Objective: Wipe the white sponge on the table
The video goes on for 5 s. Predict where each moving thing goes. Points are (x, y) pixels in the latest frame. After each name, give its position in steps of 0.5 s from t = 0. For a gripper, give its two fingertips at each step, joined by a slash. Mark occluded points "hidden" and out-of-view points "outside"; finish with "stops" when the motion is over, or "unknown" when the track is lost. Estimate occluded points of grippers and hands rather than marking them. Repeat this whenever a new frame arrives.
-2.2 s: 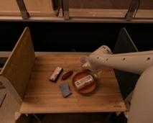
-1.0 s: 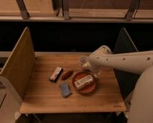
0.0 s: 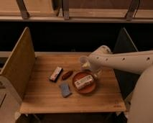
blue-grey sponge: (65, 90) (65, 90) (65, 90) (65, 90) (65, 90) (65, 90) (65, 90) (64, 91) (62, 92) (61, 93) (61, 95)
robot's right gripper: (84, 68)/(98, 76) (70, 76)/(87, 78) (67, 82)/(84, 82) (59, 85)/(75, 81) (54, 88)/(70, 84) (54, 89)/(69, 85) (52, 91)/(67, 87) (54, 92)/(69, 88) (56, 91)/(67, 88) (58, 90)/(61, 89) (57, 92)/(58, 92)

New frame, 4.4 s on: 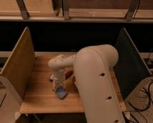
blue-grey sponge: (61, 92) (61, 95) (61, 97) (62, 91) (57, 89) (58, 91) (62, 93) (64, 88) (60, 86) (56, 86) (53, 94)
black and white snack bar: (56, 74) (56, 74) (56, 74) (56, 74) hidden hidden (54, 75) (54, 75) (54, 75) (53, 75) (53, 76)
robot's right gripper: (58, 90)/(62, 89) (57, 91)/(58, 91) (61, 93)/(62, 93) (64, 86)/(65, 86) (59, 83)/(60, 83) (56, 90)/(57, 90) (64, 90)/(64, 90) (65, 84)/(66, 84) (61, 83)/(62, 83) (56, 83)/(57, 83) (54, 91)/(55, 90)

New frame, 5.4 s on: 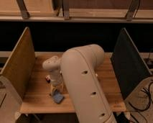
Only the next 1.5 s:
blue-grey sponge: (58, 97) (63, 91) (63, 88) (63, 87)
robot's right gripper: (60, 93)/(61, 92) (66, 88)/(67, 87) (59, 86)/(68, 83) (57, 87)/(71, 81)

